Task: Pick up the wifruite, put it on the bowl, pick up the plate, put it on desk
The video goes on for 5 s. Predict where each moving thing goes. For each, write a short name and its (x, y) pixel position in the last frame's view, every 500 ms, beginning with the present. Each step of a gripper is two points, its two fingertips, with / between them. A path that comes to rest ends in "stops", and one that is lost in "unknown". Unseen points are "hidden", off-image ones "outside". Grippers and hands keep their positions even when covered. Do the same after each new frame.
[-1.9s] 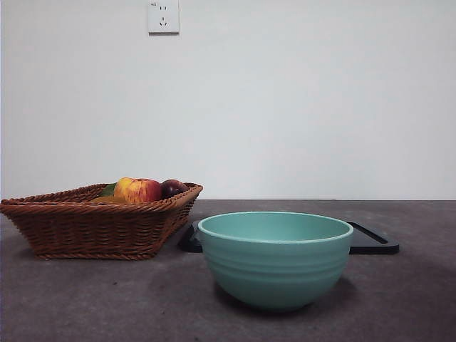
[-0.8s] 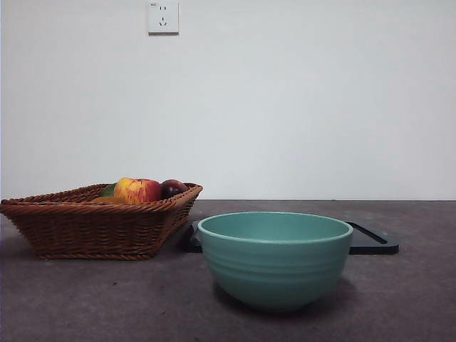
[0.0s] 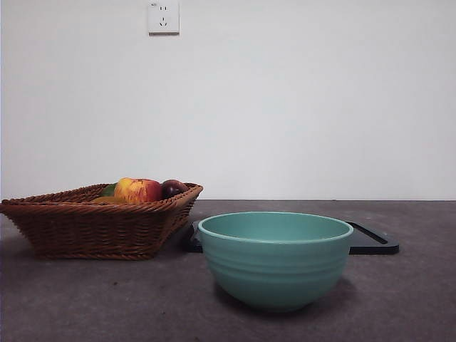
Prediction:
brown kiwifruit: (108, 215) (108, 215) (108, 215) (108, 215) (108, 215) (112, 204) (135, 140) (186, 123) (258, 193) (269, 246) (278, 261)
left gripper: outside outside (20, 56)/(72, 20) (76, 145)/(128, 134) (85, 202)/(136, 199) (91, 202)/(138, 199) (112, 133)/(160, 130) (162, 112)/(212, 110) (234, 180)/(289, 183) (244, 230)/(298, 242) (240, 197)/(294, 192)

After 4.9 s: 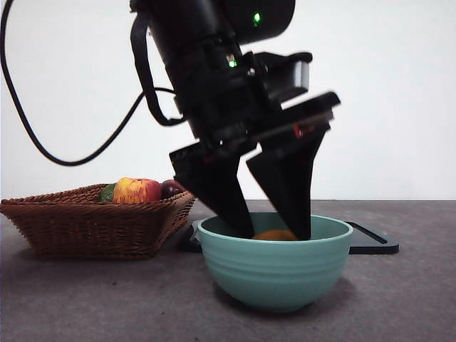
brown kiwifruit: (278, 261) (279, 261) (279, 261) (279, 261) (279, 261) (279, 261) (279, 261) (275, 250) (274, 204) (278, 200) hidden
teal bowl: (275, 259) (275, 259) (275, 259) (275, 259) (275, 259) (275, 259) (275, 259) (270, 250) (268, 203) (273, 199) (275, 215)
left gripper: (250, 239)/(306, 242) (197, 37)/(243, 6) (76, 45)/(116, 5) (67, 52)/(105, 2) (60, 58)/(96, 0) stops
right gripper: outside outside outside outside (378, 59)/(423, 108) (317, 193)/(356, 205) (315, 228)/(332, 230) (313, 224)/(322, 225) (307, 183)/(314, 185) (307, 184)/(313, 186) (304, 161)/(319, 166)

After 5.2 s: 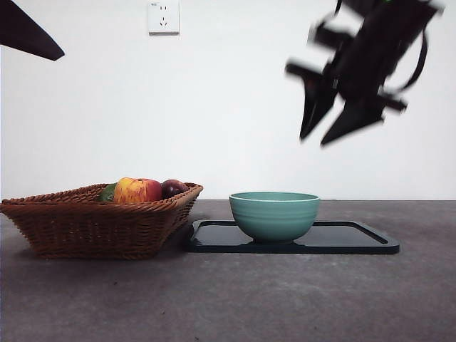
left gripper: (60, 57)/(96, 0) (62, 56)/(98, 0) (62, 56)/(98, 0) (62, 56)/(98, 0) (115, 21)/(150, 0) (225, 70)/(257, 37) (251, 140)/(283, 128) (261, 187)/(293, 185) (264, 195)/(295, 195) (269, 203)/(298, 205) (268, 189)/(296, 193)
right gripper: (301, 139)/(322, 145) (369, 16)/(393, 31) (408, 28)/(429, 55) (410, 33)/(431, 60) (410, 33)/(431, 61) (411, 33)/(431, 61) (424, 38)/(444, 67) (437, 32)/(455, 61) (441, 25)/(455, 54) (444, 18)/(455, 48) (445, 15)/(455, 45)

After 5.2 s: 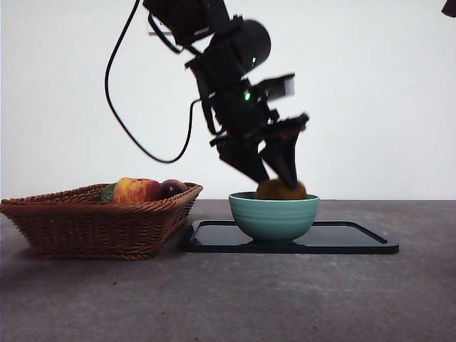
brown kiwifruit: (281, 194) (246, 45) (147, 5) (112, 75) (99, 144) (98, 179) (100, 208) (103, 216) stops
left gripper: (267, 184)/(295, 189) (228, 38)/(261, 30) (126, 1)/(166, 1) (90, 62)/(131, 63) (79, 133)/(119, 135) (81, 170)/(120, 173) (85, 201)/(123, 206) (83, 210)/(125, 213) (77, 192)/(128, 194) (80, 133)/(129, 125) (82, 79)/(126, 48)

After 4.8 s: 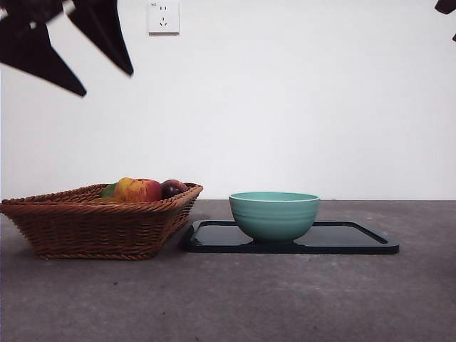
teal bowl: (274, 216) (274, 216) (274, 216) (274, 216) (274, 216) (274, 216) (274, 216) (276, 205) (298, 92) (305, 129) (286, 220)
left gripper: (84, 95)/(131, 75) (78, 53)/(117, 2) (68, 55)/(105, 1) (65, 56)/(101, 0) stops
right gripper: (439, 11)/(455, 41) (435, 9)/(452, 39) (435, 9)/(452, 39) (433, 14)/(453, 42) (380, 35)/(412, 62) (319, 107)/(356, 125) (301, 188)/(334, 198) (307, 192)/(318, 196) (337, 79)/(345, 84) (343, 107)/(354, 111) (325, 197)/(334, 200)

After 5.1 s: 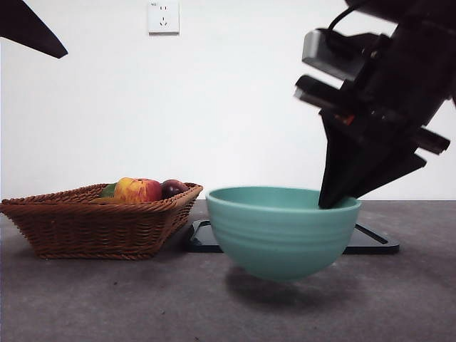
teal bowl: (283, 232) (280, 256) stops
left gripper: (63, 56)/(100, 0) (63, 56)/(100, 0) (63, 56)/(100, 0) (63, 56)/(99, 0) (64, 53)/(95, 4) (74, 33)/(81, 24) (74, 32)/(81, 25) outside outside outside outside
right gripper: (322, 209)/(331, 212) (317, 229)/(326, 230) (304, 168)/(337, 174) (325, 44)/(357, 71) (368, 20)/(396, 53) (379, 33)/(386, 41) stops

